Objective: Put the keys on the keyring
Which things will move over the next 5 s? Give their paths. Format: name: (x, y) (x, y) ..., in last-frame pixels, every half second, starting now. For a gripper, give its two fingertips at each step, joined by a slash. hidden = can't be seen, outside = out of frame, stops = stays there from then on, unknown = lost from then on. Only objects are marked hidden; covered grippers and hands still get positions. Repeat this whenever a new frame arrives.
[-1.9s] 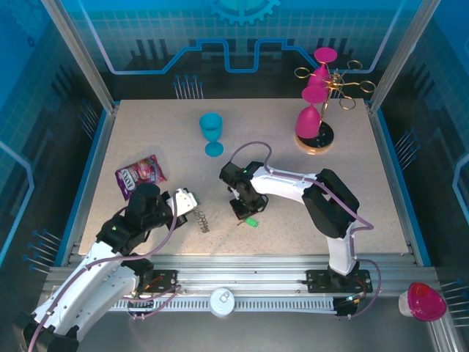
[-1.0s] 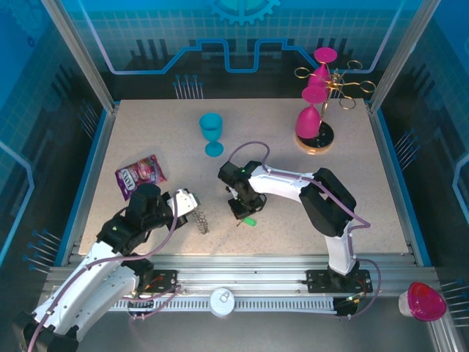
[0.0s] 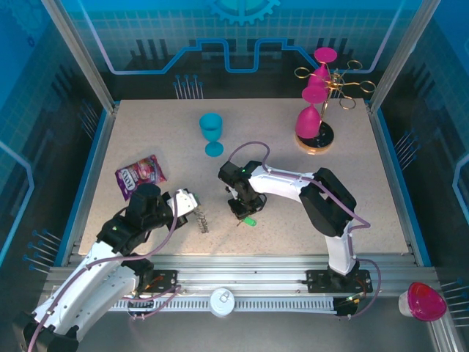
large metal keyring: (199, 213) (200, 213) (207, 215) (214, 217) (222, 219) (223, 222) (224, 225) stops
key with green tag: (247, 221) (247, 221) (244, 209) (236, 210) (226, 216) (227, 217) (227, 218) (226, 220) stops
robot's left gripper: (193, 204)/(194, 204) (193, 204)/(194, 204) (200, 205)/(200, 205) (217, 209)/(217, 209) (219, 208)/(219, 208) (220, 211)/(220, 211) (222, 216)/(222, 217) stops
robot's right gripper: (243, 217)/(245, 216) (244, 217)/(244, 217) (244, 203)/(244, 203) (236, 209)/(236, 209) (228, 210)/(228, 210) (228, 205)/(228, 205) (231, 208)/(231, 207) (227, 214)/(227, 214) stops

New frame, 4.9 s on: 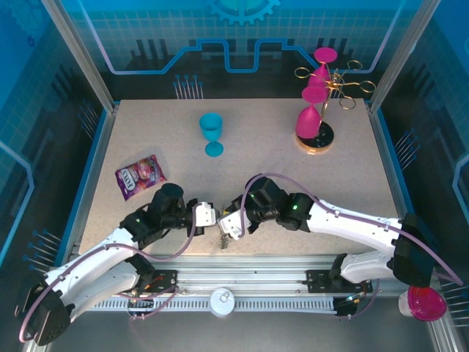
large metal keyring: (224, 226) (222, 226) (225, 218) (228, 210) (227, 212) (228, 213) (228, 212) (228, 211) stops
key with green tag: (223, 219) (224, 219) (227, 210) (229, 202) (230, 200) (231, 201) (230, 201) stops
robot's left gripper: (221, 217)/(221, 217) (220, 217)/(220, 217) (221, 210)/(221, 210) (224, 200)/(224, 200) (225, 200)/(225, 200) (226, 202)/(226, 202) (226, 201)/(226, 202) (224, 198)/(225, 201) (224, 200)/(224, 200) stops
robot's right gripper: (226, 216)/(226, 216) (228, 217)/(228, 216) (228, 212)/(227, 208) (243, 205)/(244, 195) (233, 204)/(233, 197) (228, 203)/(228, 197) (227, 200)/(227, 199) (227, 199)/(227, 199) (231, 202)/(231, 193) (231, 204)/(231, 192) (233, 206)/(233, 202)

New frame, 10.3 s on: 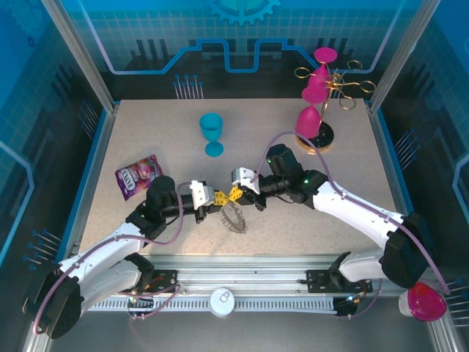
robot's right gripper: (231, 198)/(231, 198) (230, 202)/(230, 202) (235, 203)/(234, 196) (232, 200)/(232, 196) (236, 202)/(236, 195) (235, 201)/(235, 200) (239, 200)/(240, 193) (234, 206)/(234, 198) (233, 200)/(233, 199) (233, 202)/(233, 202) (237, 203)/(237, 197)

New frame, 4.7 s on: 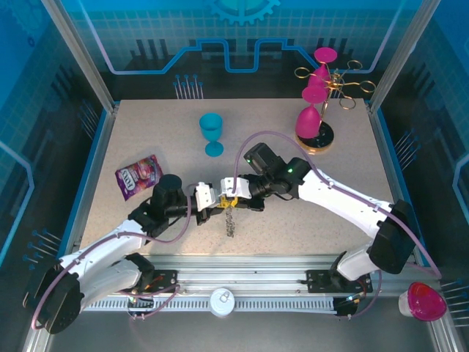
robot's right gripper: (233, 204)/(233, 203) (236, 202)/(235, 196) (234, 202)/(234, 199) (234, 201)/(234, 201) (233, 203)/(233, 203) (234, 208)/(234, 201) (235, 206)/(235, 196) (234, 203)/(234, 202) (234, 206)/(234, 206) (235, 209)/(234, 203) (240, 206)/(240, 197)

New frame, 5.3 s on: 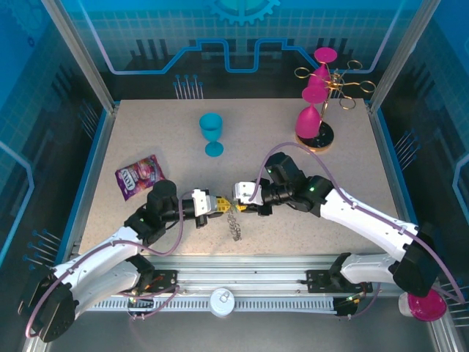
large metal keyring: (232, 218) (232, 218) (231, 215) (227, 208) (224, 204) stops
key with green tag: (234, 205) (233, 206) (232, 205) (230, 204) (228, 203) (227, 201) (227, 199) (226, 197) stops
robot's left gripper: (230, 205)/(230, 205) (230, 206)/(230, 206) (230, 202)/(230, 202) (227, 196)/(227, 196) (227, 194)/(227, 194) (225, 191)/(225, 191) (223, 189)/(223, 189) (221, 188)/(222, 188) (221, 187)/(221, 188) (220, 189)/(220, 189) (220, 191)/(220, 191)
robot's right gripper: (238, 206)/(238, 201) (237, 206)/(237, 205) (237, 209)/(237, 208) (240, 208)/(241, 196) (230, 211)/(232, 199) (234, 208)/(239, 194) (229, 211)/(233, 197) (223, 204)/(230, 189) (224, 194)/(229, 185) (226, 191)/(227, 189) (228, 192)/(228, 192)

